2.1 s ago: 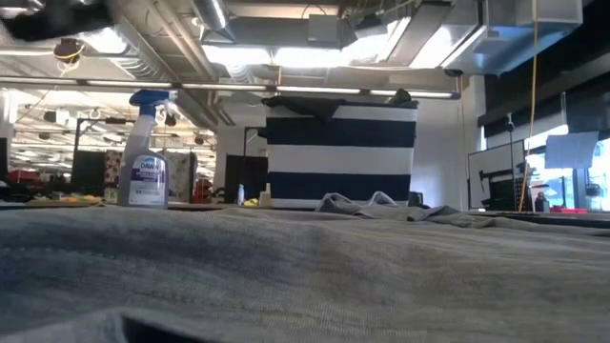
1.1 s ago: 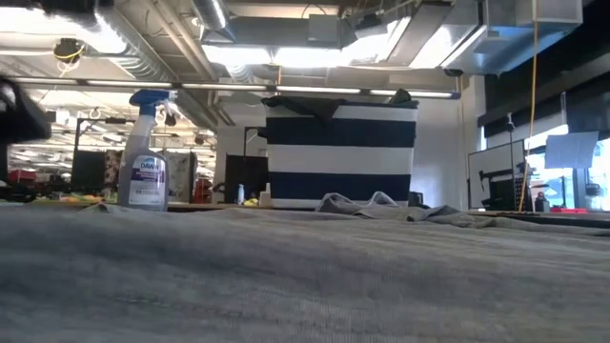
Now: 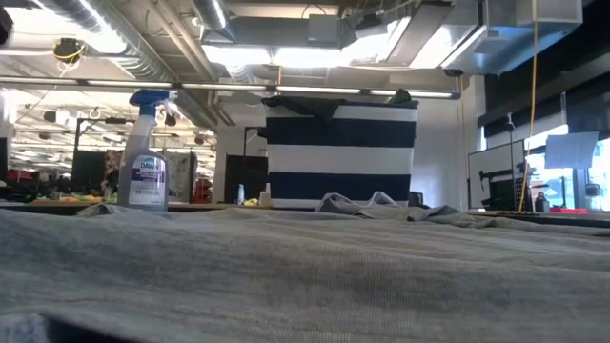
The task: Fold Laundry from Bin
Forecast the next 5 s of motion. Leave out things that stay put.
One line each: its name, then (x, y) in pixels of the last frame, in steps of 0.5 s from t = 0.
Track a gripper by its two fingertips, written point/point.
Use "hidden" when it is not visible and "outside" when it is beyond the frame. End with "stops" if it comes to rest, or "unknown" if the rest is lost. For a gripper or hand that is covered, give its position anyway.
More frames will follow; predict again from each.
gray t-shirt: (303, 258) (303, 258) (303, 258) (295, 240) (295, 236) (302, 249) (307, 259) stops
robot's left gripper: outside outside outside outside outside outside (112, 29)/(100, 13) (151, 109)/(154, 107) (135, 157)/(157, 154) (105, 198)/(124, 201) (87, 224)/(105, 226)
robot's right gripper: outside outside outside outside outside outside (471, 152)/(453, 159) (416, 173)/(420, 174) (420, 178)/(423, 174) (420, 179)/(422, 175) (412, 175)/(414, 171)

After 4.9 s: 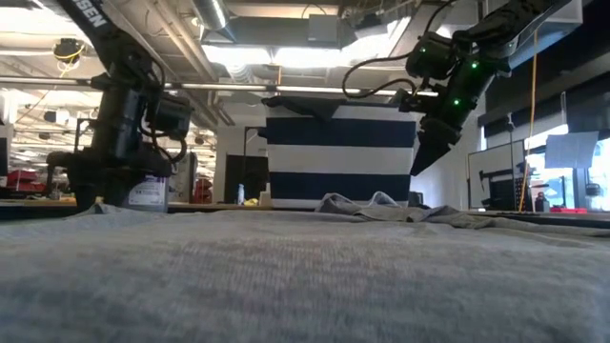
robot's left gripper: (85, 224)/(105, 227) (113, 212)/(114, 213) (190, 163)/(191, 163) (227, 177)/(231, 175) (224, 146)/(234, 142) (223, 204)/(234, 200) (263, 206)/(272, 200) (226, 202)/(236, 201) (183, 217)/(192, 221) (221, 173)/(230, 168) (215, 210)/(220, 208)
robot's right gripper: (411, 175)/(414, 171) (406, 172)/(410, 169) (407, 172)/(412, 170) (408, 173)/(412, 171) (408, 173)/(412, 171) (408, 173)/(413, 171) (407, 172)/(413, 171) (405, 176)/(410, 176) (407, 208)/(410, 207) (401, 207)/(405, 206) (399, 206)/(403, 205)

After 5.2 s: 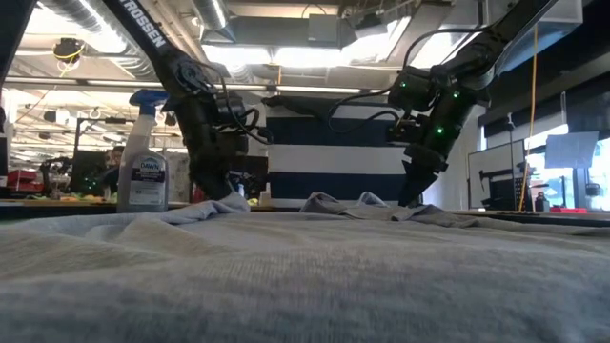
robot's left gripper: (224, 207)/(226, 205) (245, 189)/(245, 189) (267, 173)/(267, 173) (281, 179)/(281, 179) (262, 169)/(267, 166) (228, 210)/(231, 208) (272, 204)/(274, 199) (296, 166)/(301, 161) (308, 208)/(314, 205) (312, 173)/(312, 173) (315, 178)/(317, 175)
robot's right gripper: (399, 206)/(403, 205) (399, 206)/(403, 205) (400, 206)/(403, 205) (399, 206)/(403, 205) (400, 206)/(404, 205) (399, 206)/(403, 205) (399, 206)/(403, 205) (386, 197)/(389, 199) (386, 197)/(390, 200) (393, 197)/(393, 204) (391, 216)/(391, 216)

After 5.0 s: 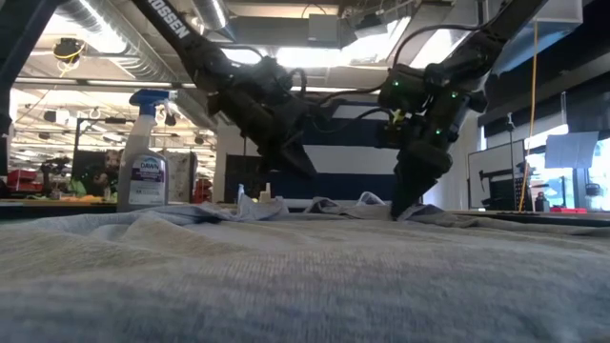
robot's left gripper: (315, 178)/(317, 175) (306, 168)/(309, 164) (275, 139)/(277, 136) (248, 114)/(249, 111) (257, 84)/(257, 76) (203, 97)/(201, 82) outside outside stops
robot's right gripper: (391, 216)/(391, 216) (390, 213)/(390, 213) (393, 211)/(395, 212) (391, 161)/(393, 166) (391, 82)/(386, 95) outside/(426, 21) outside outside outside outside outside

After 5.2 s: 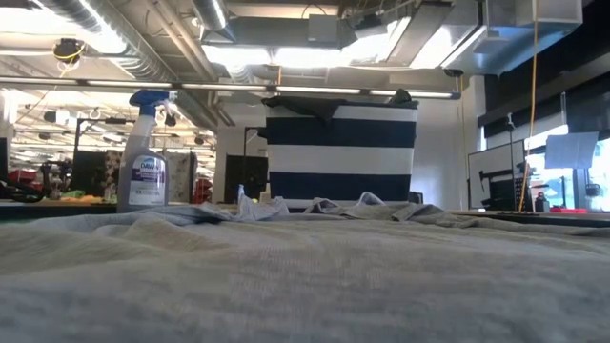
gray t-shirt: (309, 260) (309, 260) (309, 260) (309, 260) (309, 260) (307, 260) (306, 260) (305, 259) (305, 259) (304, 257) (293, 234)

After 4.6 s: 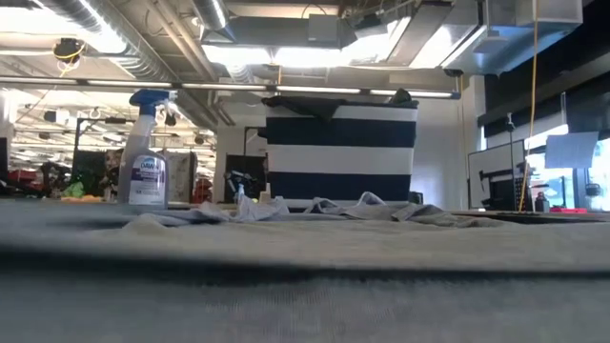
gray t-shirt: (303, 255) (291, 229) (298, 246) (300, 253) (301, 255) (300, 252) (299, 235) (302, 200) (305, 169) (305, 159) (307, 172)
robot's left gripper: outside outside outside outside outside outside outside outside outside outside (120, 28)/(120, 28)
robot's right gripper: outside outside outside outside outside outside outside outside outside outside (515, 75)/(515, 75)

